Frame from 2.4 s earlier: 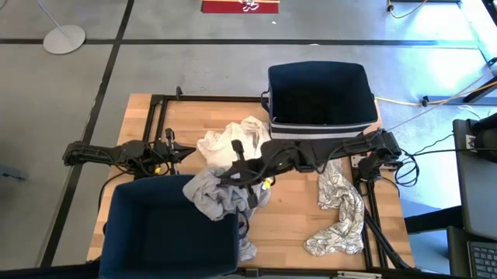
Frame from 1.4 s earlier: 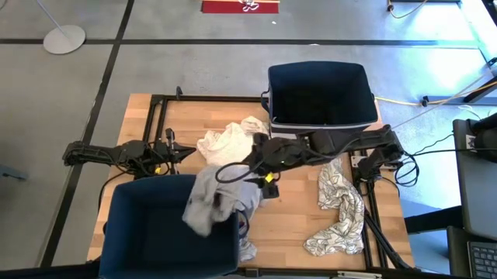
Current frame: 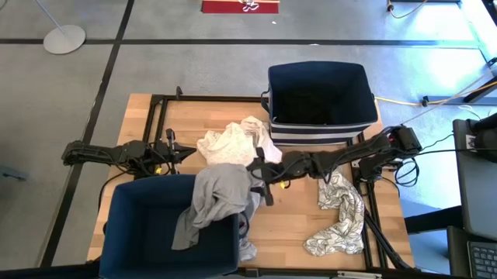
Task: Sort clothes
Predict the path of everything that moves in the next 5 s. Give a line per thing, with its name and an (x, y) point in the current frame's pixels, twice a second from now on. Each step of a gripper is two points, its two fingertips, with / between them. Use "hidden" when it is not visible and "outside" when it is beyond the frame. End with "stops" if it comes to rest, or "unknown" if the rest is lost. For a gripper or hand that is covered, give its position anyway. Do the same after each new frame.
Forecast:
gray shirt: (214, 201) (211, 202) (210, 203) (211, 203) (210, 203) (209, 201) (209, 197) (209, 193) (209, 196) (208, 200) (207, 213)
robot's right gripper: (239, 189)/(237, 174) (226, 191)/(223, 175) (215, 202)/(210, 186) (237, 191)/(235, 175) (246, 193)/(246, 178) (229, 190)/(229, 175) (228, 184)/(228, 169) (229, 170)/(231, 155) (219, 174)/(220, 158) (219, 177)/(218, 160) (229, 211)/(223, 195)

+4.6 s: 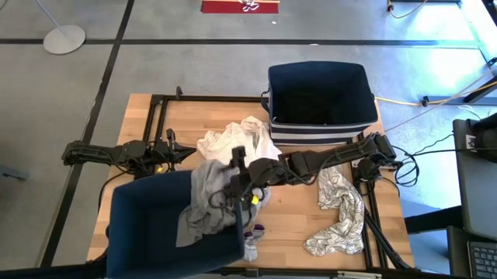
gray shirt: (208, 201) (207, 213) stops
small light gray garment: (251, 197) (251, 197) (251, 197) (251, 197) (251, 197) (251, 197) (250, 200) (254, 195) (261, 184) (263, 164) (257, 163)
robot's right gripper: (220, 188)/(217, 172) (226, 200)/(222, 183) (233, 187)/(231, 170) (265, 191)/(266, 176) (266, 186)/(269, 173) (255, 193)/(257, 175) (256, 194)/(256, 180) (258, 186)/(258, 185) (266, 182)/(266, 182) (271, 159)/(272, 158) (261, 153)/(261, 153)

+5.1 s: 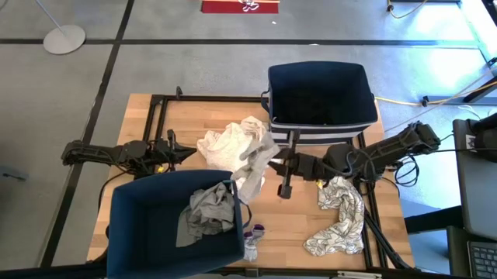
small light gray garment: (256, 164) (228, 177) (214, 186) (209, 195) (200, 211) (192, 227) (188, 233) stops
large white garment: (231, 156) (231, 156) (231, 156) (231, 156) (231, 156) (231, 156) (234, 158) (238, 161) (262, 186) (273, 197) (273, 197)
small white garment: (260, 140) (260, 140) (260, 140) (260, 140) (260, 140) (260, 140) (261, 141) (263, 141) (266, 147) stops
robot's right gripper: (257, 156)/(258, 155) (224, 168)/(224, 167) (211, 188)/(210, 180) (228, 187)/(227, 170) (262, 180)/(264, 165) (260, 173)/(265, 160) (247, 164)/(252, 153) (258, 171)/(260, 166) (287, 195)/(288, 193) (298, 200)/(301, 194) (280, 193)/(284, 178)

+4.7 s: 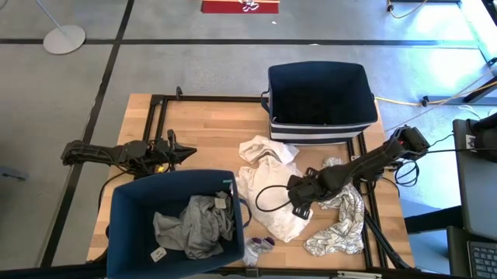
large white garment: (273, 197) (274, 197) (273, 197) (273, 197) (283, 199) (282, 186) (268, 164) (254, 148) (236, 162) (227, 165) (238, 140)
robot's right gripper: (296, 202)/(300, 191) (276, 184)/(282, 169) (276, 184)/(281, 171) (277, 180)/(277, 179) (288, 187)/(289, 185) (291, 166)/(292, 164) (279, 143)/(281, 141) (269, 131)/(270, 128) (236, 150)/(236, 147) (215, 160)/(215, 157) (234, 129)/(234, 126)

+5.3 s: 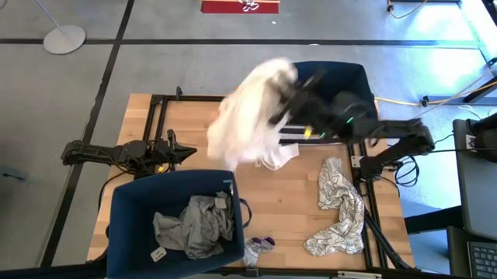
large white garment: (248, 115) (292, 78) (297, 78) (293, 91) (293, 99) (297, 100) (297, 100) (298, 99) (299, 98) stops
robot's right gripper: (269, 78)/(270, 75) (313, 36)/(316, 34) (325, 36)/(326, 34) (319, 69)/(321, 68) (322, 97)/(327, 94) (303, 82)/(313, 75) (264, 105)/(269, 93) (264, 101)/(270, 89) (255, 100)/(260, 87) (263, 102)/(267, 94) (272, 100)/(275, 92)

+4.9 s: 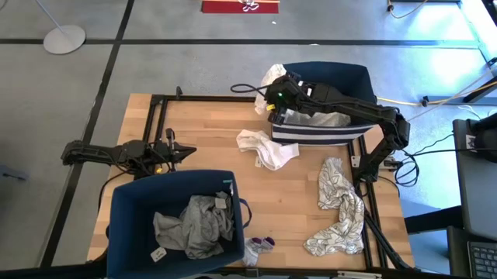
large white garment: (301, 99) (305, 97) (310, 95) (314, 92) (318, 102) stops
robot's right gripper: (272, 100)/(276, 92) (270, 102)/(272, 97) (272, 91)/(272, 91) (313, 51)/(313, 51) (319, 88)/(320, 88) (329, 93)/(334, 88) (307, 105)/(318, 95) (290, 154)/(297, 141) (272, 176)/(277, 164) (269, 167)/(275, 156) (272, 161)/(275, 155)

